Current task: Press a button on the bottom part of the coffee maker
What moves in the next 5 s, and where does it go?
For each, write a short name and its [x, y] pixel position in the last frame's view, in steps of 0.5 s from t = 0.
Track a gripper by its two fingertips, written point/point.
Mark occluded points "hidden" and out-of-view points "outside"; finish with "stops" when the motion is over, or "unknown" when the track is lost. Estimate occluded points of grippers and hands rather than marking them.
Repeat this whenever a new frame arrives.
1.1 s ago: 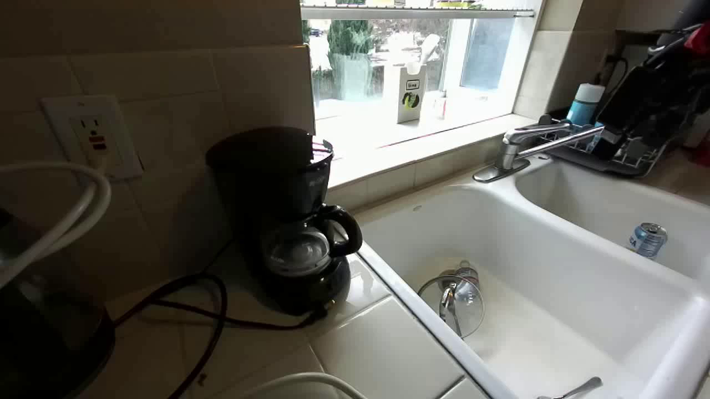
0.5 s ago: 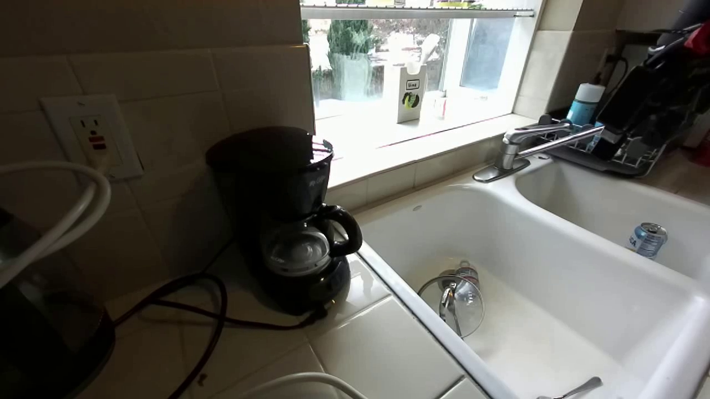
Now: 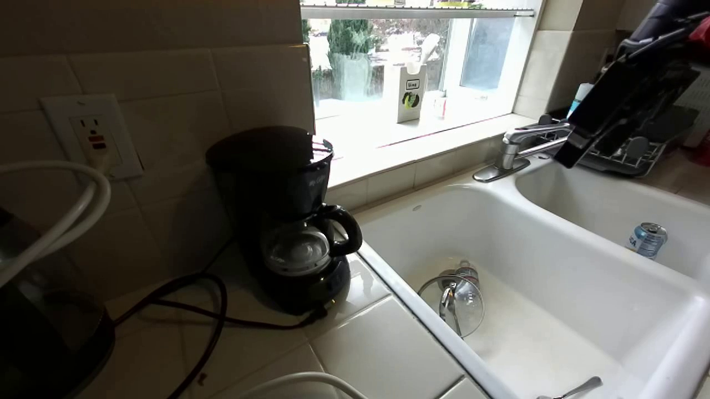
black two-finger robot gripper: [564, 165]/[561, 161] [498, 256]/[496, 251] [439, 271]/[438, 267] [422, 268]/[421, 264] [396, 282]/[395, 277] [370, 295]/[369, 290] [342, 298]/[341, 293] [333, 298]/[332, 293] [328, 298]/[327, 292] stops

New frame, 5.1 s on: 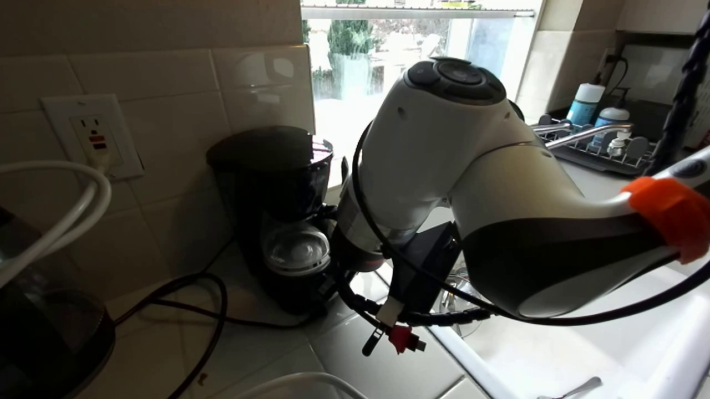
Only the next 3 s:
black two-finger robot gripper: [323, 300]/[322, 295] [366, 305]/[364, 295] [410, 309]/[406, 296] [474, 309]/[465, 288] [616, 282]/[591, 245] [703, 204]/[673, 182] outside

